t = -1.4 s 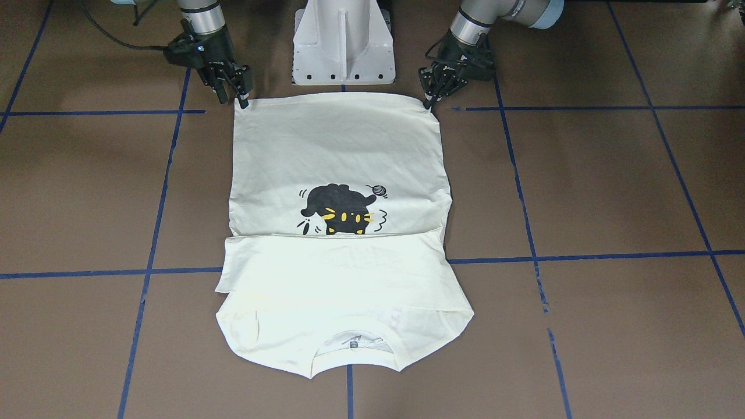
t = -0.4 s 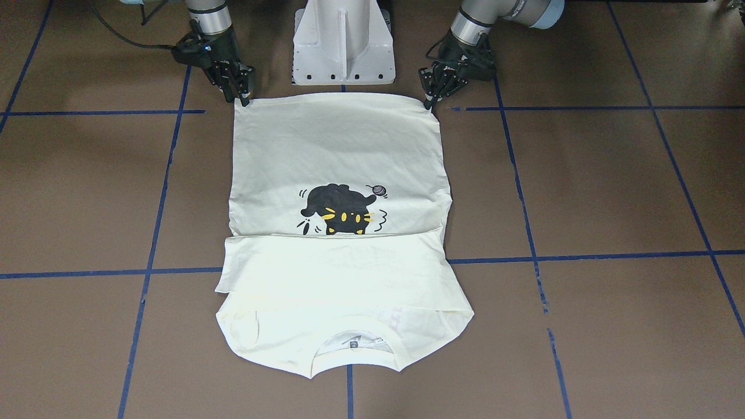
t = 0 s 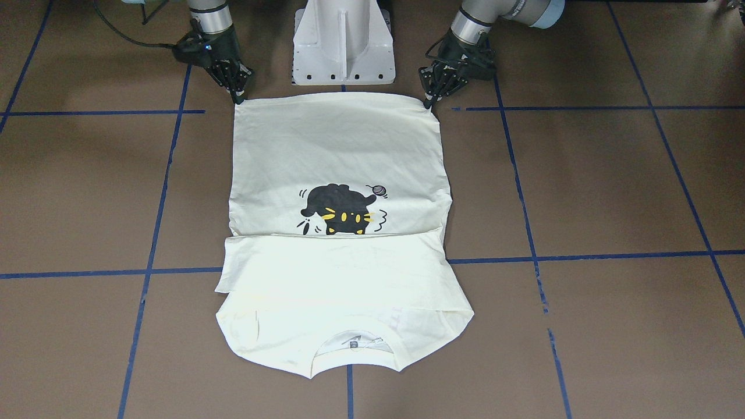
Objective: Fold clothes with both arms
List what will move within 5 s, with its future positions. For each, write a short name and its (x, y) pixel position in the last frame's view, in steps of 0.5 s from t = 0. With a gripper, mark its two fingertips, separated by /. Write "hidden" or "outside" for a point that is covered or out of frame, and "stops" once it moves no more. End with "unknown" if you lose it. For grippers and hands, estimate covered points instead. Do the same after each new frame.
white T-shirt with cat print: (341, 234) (340, 220) (339, 207) (338, 204) (338, 206) (338, 218) (338, 236) (338, 253) stops
robot's left gripper: (427, 109)/(426, 109) (426, 106)/(425, 106) (432, 73)/(432, 73) (438, 41)/(438, 40) (461, 98)/(460, 98) (474, 171)/(473, 171) (465, 261)/(464, 261) (457, 277)/(456, 277) (448, 273)/(447, 273) (471, 266)/(442, 260) (479, 242)/(439, 229)
robot's right gripper: (242, 104)/(237, 102) (240, 100)/(240, 100) (229, 64)/(228, 64) (224, 28)/(223, 28) (206, 66)/(205, 66) (197, 153)/(196, 152) (205, 237)/(204, 237) (211, 282)/(211, 282) (215, 286)/(213, 286) (237, 279)/(201, 271) (241, 272)/(196, 265)

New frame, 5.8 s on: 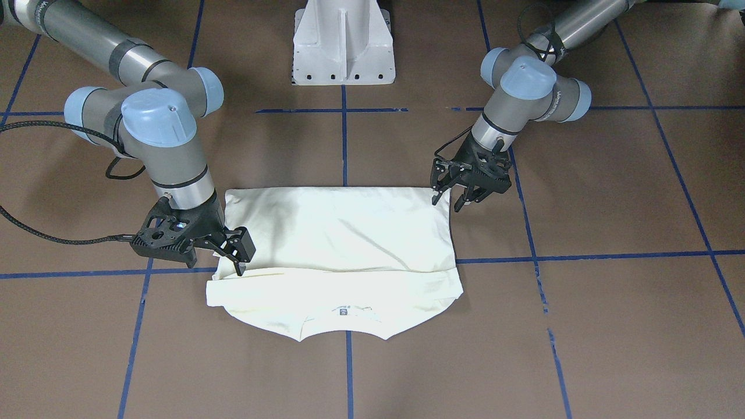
white T-shirt with cat print: (338, 257) (340, 257) (342, 256) (360, 268) (387, 286) (413, 302) (425, 310) stops
robot's left gripper: (454, 210)/(434, 204) (448, 205)/(429, 199) (440, 201)/(439, 201) (477, 225)/(476, 225) (515, 294)/(514, 293) (529, 367)/(528, 366) (573, 380)/(539, 373) (604, 358)/(550, 341) stops
robot's right gripper: (241, 272)/(196, 265) (240, 273)/(195, 266) (240, 273)/(195, 266) (243, 272)/(198, 265) (246, 271)/(201, 264) (252, 268)/(208, 261) (292, 269)/(251, 259) (332, 295)/(301, 285) (345, 295)/(321, 288) (340, 293)/(317, 288) (339, 290)/(318, 286)

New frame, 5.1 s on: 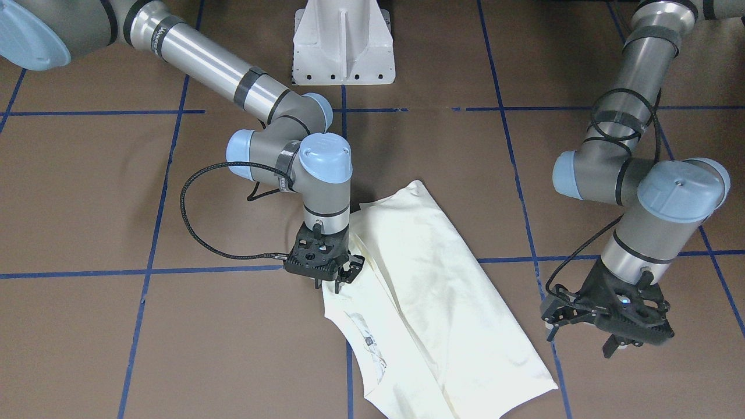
white T-shirt with cat print: (425, 310) (425, 310) (398, 299) (367, 286) (350, 273) (340, 265) stops
robot's left gripper: (603, 355)/(550, 339) (604, 354)/(551, 338) (603, 354)/(549, 338) (593, 350)/(541, 334) (589, 346)/(536, 330) (588, 341)/(536, 325) (584, 339)/(533, 323) (581, 337)/(530, 322) (580, 337)/(529, 321) (578, 336)/(527, 320) (574, 334)/(524, 319)
robot's right gripper: (338, 290)/(318, 286) (329, 288)/(329, 288) (322, 272)/(322, 272) (287, 217)/(287, 217) (273, 193)/(267, 193) (308, 166)/(270, 166) (315, 147)/(275, 151) (304, 151)/(285, 154) (304, 149)/(287, 152) (306, 146)/(290, 150) (299, 150)/(296, 151)

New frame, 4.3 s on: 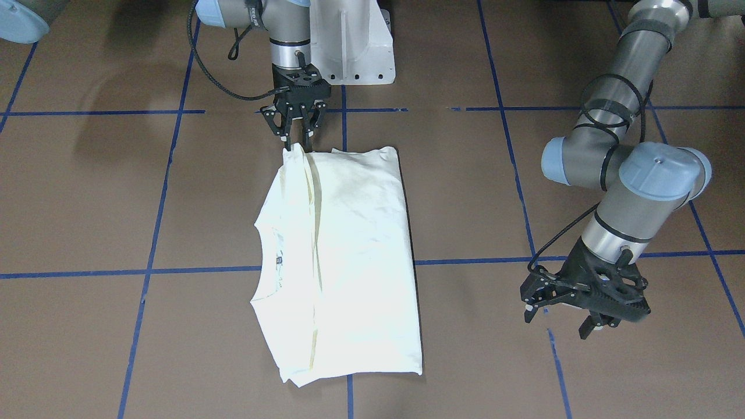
robot's left gripper: (579, 336)/(528, 321) (575, 335)/(525, 319) (573, 334)/(523, 318) (572, 333)/(522, 318) (571, 333)/(521, 317) (570, 333)/(520, 317) (559, 328)/(511, 313) (489, 266)/(448, 255) (428, 184)/(395, 177) (401, 164)/(384, 163) (400, 161)/(384, 161)
robot's right gripper: (306, 147)/(289, 150) (303, 148)/(293, 150) (293, 156)/(293, 156) (262, 159)/(262, 159) (259, 149)/(259, 149) (268, 145)/(259, 145) (299, 139)/(261, 142) (303, 132)/(266, 138) (287, 132)/(255, 135) (282, 135)/(251, 138) (281, 137)/(250, 139)

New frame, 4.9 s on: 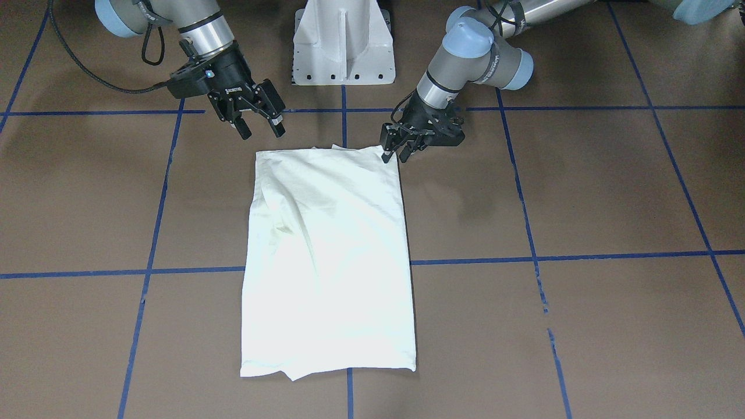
robot's left gripper: (400, 161)/(384, 161) (397, 156)/(380, 156) (392, 152)/(377, 152) (383, 153)/(383, 153) stops
robot's right gripper: (281, 137)/(250, 139) (280, 137)/(249, 139) (279, 138)/(248, 140) (280, 140)/(249, 141) (277, 144)/(257, 138) (287, 147)/(276, 139) (290, 157)/(275, 145) (292, 157)/(278, 145) (292, 158)/(278, 146) (292, 161)/(278, 150) (294, 163)/(282, 154)

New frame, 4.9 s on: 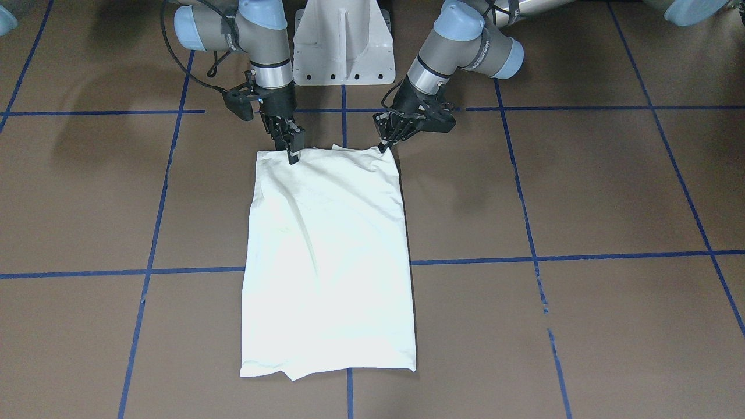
white T-shirt with cat print: (328, 263) (328, 263) (328, 263) (328, 263) (328, 263) (329, 260) (336, 224) (343, 189) (348, 178) (350, 194) (352, 211)
robot's left gripper: (382, 152)/(381, 152) (382, 152)/(381, 152) (382, 152)/(381, 152) (381, 151)/(380, 151) (381, 150)/(380, 150) (380, 146)/(379, 146) (379, 95)/(378, 95) (391, 54)/(390, 54) (398, 92)/(397, 92) (401, 142)/(400, 142) (404, 192)/(403, 192)
robot's right gripper: (294, 163)/(281, 153) (293, 164)/(283, 155) (293, 165)/(282, 155) (292, 166)/(283, 158) (294, 165)/(290, 162) (294, 161)/(293, 160) (289, 125)/(288, 124) (288, 90)/(287, 90) (295, 129)/(295, 129) (301, 177)/(300, 177) (304, 224)/(304, 224)

